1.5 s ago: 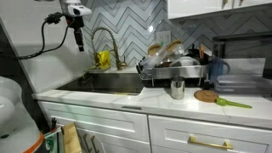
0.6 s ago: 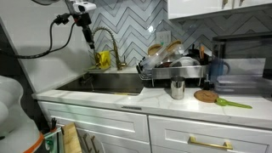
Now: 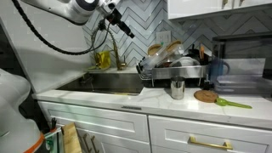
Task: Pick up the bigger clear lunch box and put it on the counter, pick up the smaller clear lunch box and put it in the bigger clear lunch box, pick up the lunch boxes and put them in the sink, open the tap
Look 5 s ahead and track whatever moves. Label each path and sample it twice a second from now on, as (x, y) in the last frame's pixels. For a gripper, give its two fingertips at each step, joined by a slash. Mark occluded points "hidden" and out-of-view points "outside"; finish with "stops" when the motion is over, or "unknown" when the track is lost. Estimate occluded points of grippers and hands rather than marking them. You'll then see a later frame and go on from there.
bigger clear lunch box: (155, 57) (155, 57) (155, 57) (155, 57) (155, 57) (156, 55) (154, 48) (152, 42) (144, 42) (133, 53) (132, 74)
gripper: (133, 37)/(129, 35) (148, 41)/(146, 41) (149, 51)/(148, 52) (149, 60)/(149, 59) (148, 64)/(148, 63) (150, 61)/(150, 61) (149, 53)/(149, 53) (148, 48)/(148, 47) (138, 45)/(139, 45) (124, 54)/(124, 54) (120, 77)/(121, 76)

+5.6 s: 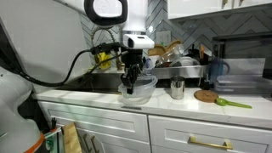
bigger clear lunch box: (138, 88) (141, 92) (144, 95) (147, 97) stops
gripper: (130, 94)/(131, 93) (134, 98)/(135, 97) (136, 101)/(137, 99) (136, 93)/(141, 85) (137, 56)/(138, 49) (138, 52)/(135, 47) (140, 51)/(137, 46) (152, 45)/(148, 44) (163, 48)/(160, 48) (168, 54)/(165, 53) (169, 57)/(168, 56)

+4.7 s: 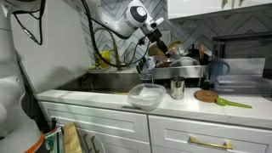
smaller clear lunch box: (172, 54) (170, 52) (167, 48) (160, 50) (153, 51) (144, 58) (145, 72) (146, 81) (146, 86) (146, 88) (147, 88)
gripper: (170, 57)/(167, 55) (168, 55)/(168, 55) (165, 48)/(165, 48) (160, 44)/(160, 44) (147, 48)/(148, 47) (137, 59)/(138, 59) (139, 74)/(140, 73) (139, 83)/(140, 82) (139, 87)/(140, 87) stops

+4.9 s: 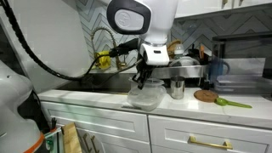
bigger clear lunch box: (147, 97) (147, 97) (147, 97) (147, 97) (147, 97) (147, 97) (145, 98) (142, 96) (132, 93) (112, 87) (97, 81)
smaller clear lunch box: (147, 88) (148, 91) (148, 94) (147, 94) (147, 94) (147, 94) (147, 95) (142, 92) (133, 88) (113, 83) (98, 78)
gripper: (140, 89)/(141, 88) (140, 90)/(141, 88) (137, 90)/(145, 82) (141, 85)/(150, 75) (142, 94)/(151, 84) (138, 104)/(147, 94) (136, 109)/(143, 101) (134, 107)/(136, 105) (127, 102)/(128, 102) (108, 93)/(108, 93) (95, 83)/(95, 83)

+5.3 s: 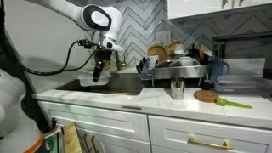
bigger clear lunch box: (94, 79) (94, 79) (95, 82) (97, 83) (99, 83) (103, 82) (103, 87) (104, 89) (105, 90) (107, 94) (108, 94)
smaller clear lunch box: (94, 76) (95, 76) (96, 79) (97, 80) (99, 81) (103, 81) (102, 86) (103, 88) (105, 89) (108, 93) (109, 93)
gripper: (95, 83)/(95, 83) (96, 83)/(96, 83) (98, 85)/(98, 85) (102, 87)/(101, 87) (103, 88)/(103, 87) (106, 88)/(106, 87) (106, 93)/(106, 93) (107, 95)/(107, 94) (109, 95)/(109, 95) (111, 95)/(110, 93) (112, 92)/(111, 87)

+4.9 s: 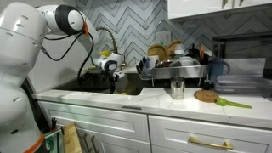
gripper: (112, 94)/(111, 89) (115, 83)/(113, 78) (116, 78)/(113, 73) (120, 68)/(115, 65) (122, 61)/(115, 59) (125, 57)/(117, 56) (128, 56)/(120, 55) (130, 57)/(123, 57) (132, 57)/(125, 56) stops

